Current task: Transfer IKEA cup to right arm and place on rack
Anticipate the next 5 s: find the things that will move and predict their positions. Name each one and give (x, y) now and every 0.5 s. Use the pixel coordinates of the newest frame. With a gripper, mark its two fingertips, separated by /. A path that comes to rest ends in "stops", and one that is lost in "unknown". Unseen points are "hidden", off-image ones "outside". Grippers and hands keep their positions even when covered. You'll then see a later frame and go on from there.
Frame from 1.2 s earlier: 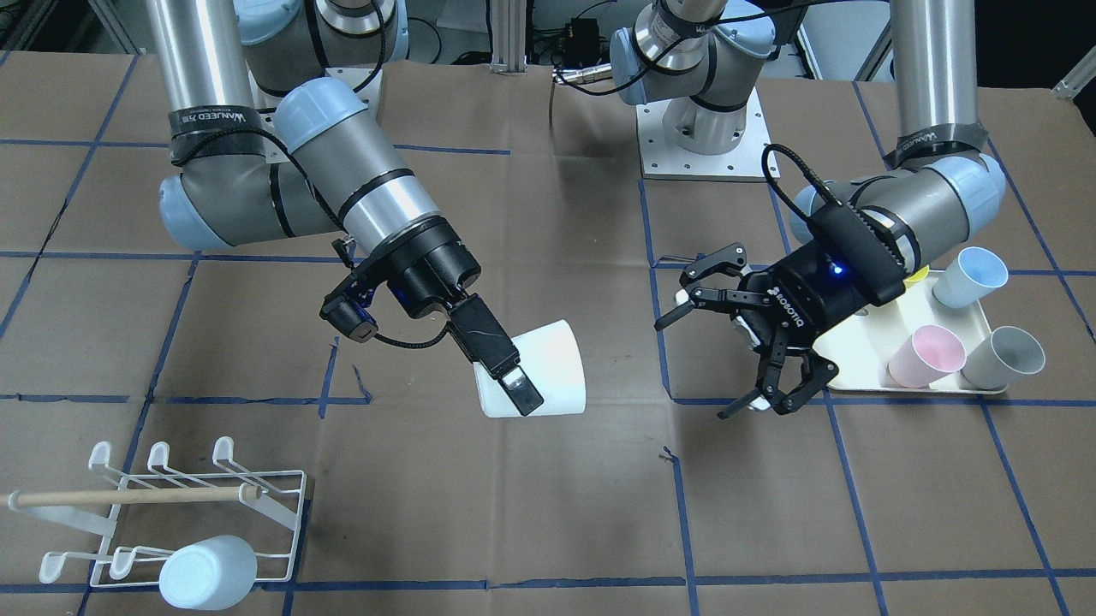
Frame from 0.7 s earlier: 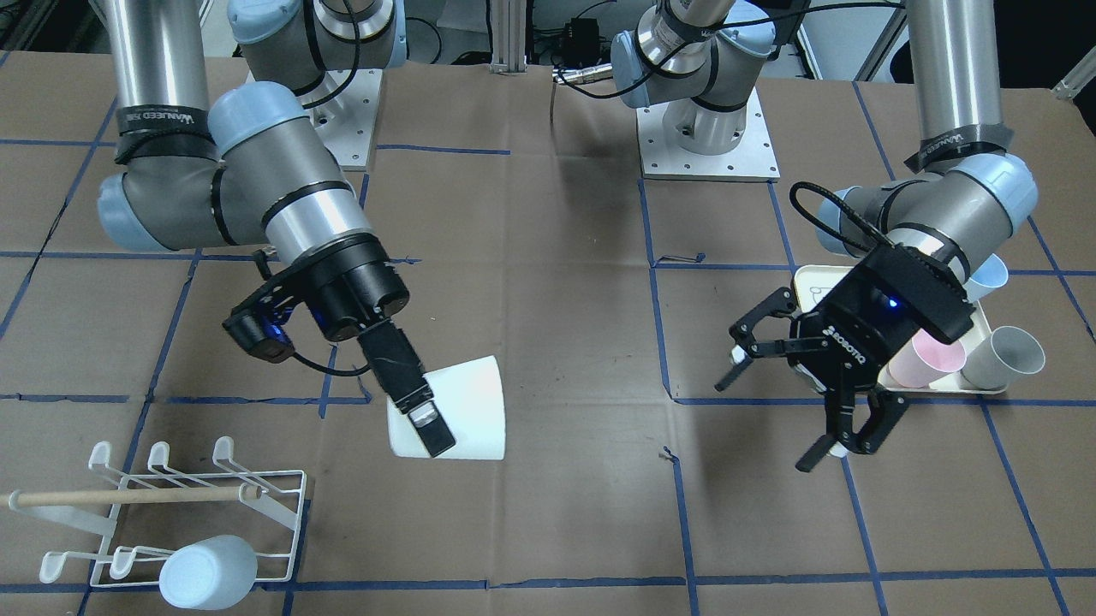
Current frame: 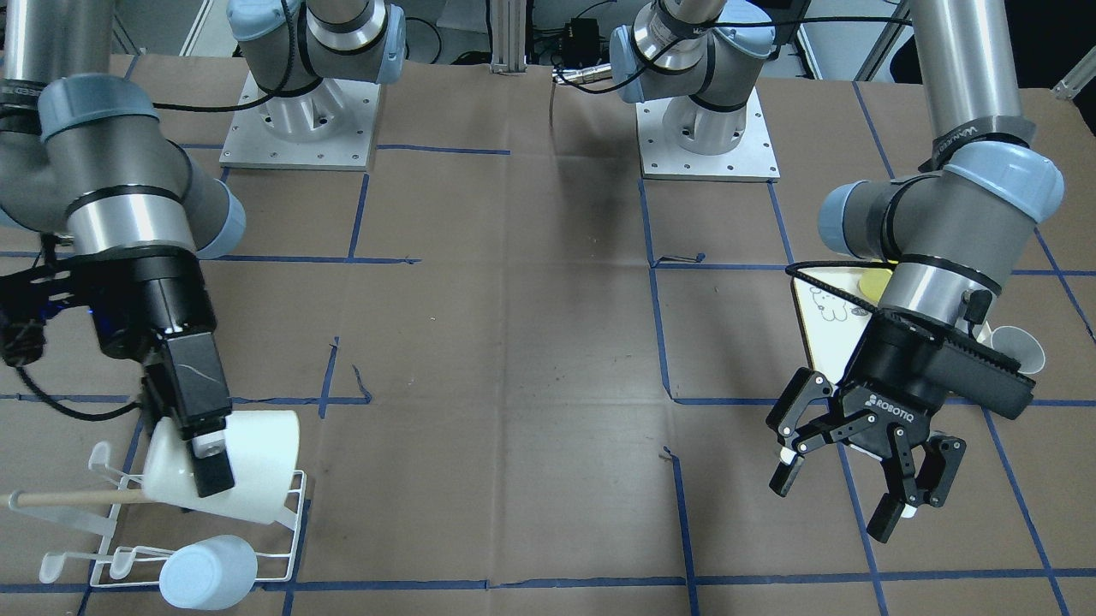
white cup: (223, 462) (126, 508) (30, 554) (14, 579) (35, 580) (56, 577) (77, 575) stops
robot's left gripper: (862, 532)/(773, 505) (817, 422)/(736, 416) (817, 288)/(735, 288) (801, 257)/(718, 256) (796, 264)/(714, 263) (790, 273)/(709, 275) stops
robot's right gripper: (145, 504)/(106, 525) (11, 537)/outside outside outside (43, 604)/outside (58, 592)/outside (70, 580)/outside (54, 556)/outside (77, 457)/outside (251, 343)/(156, 355) (342, 231)/(256, 234)

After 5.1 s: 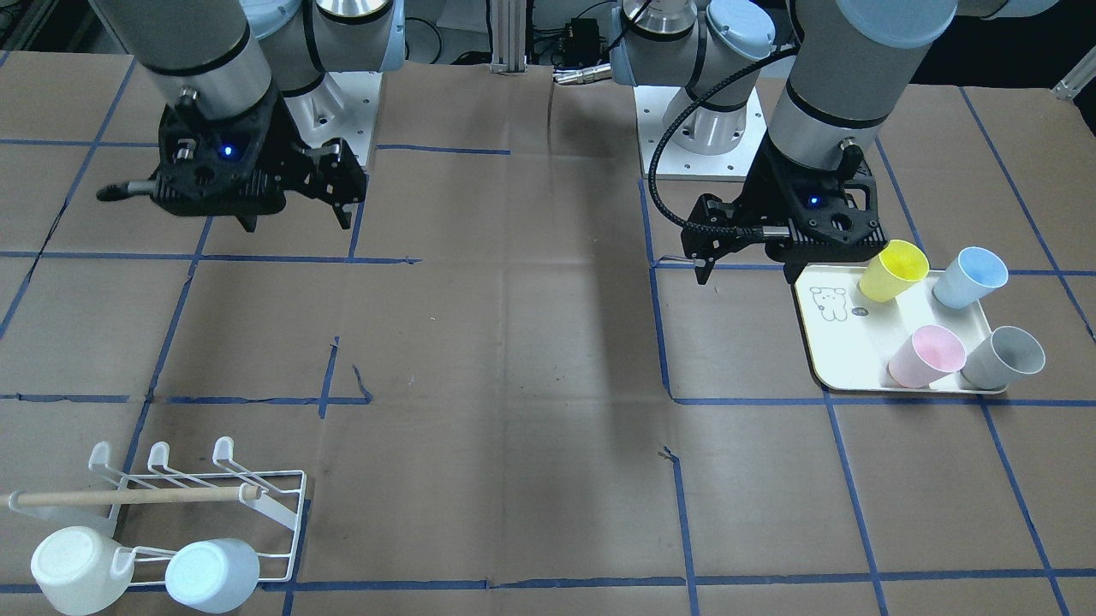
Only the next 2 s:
robot's right gripper: (344, 220)/(258, 223) (340, 178)/(257, 178) stops

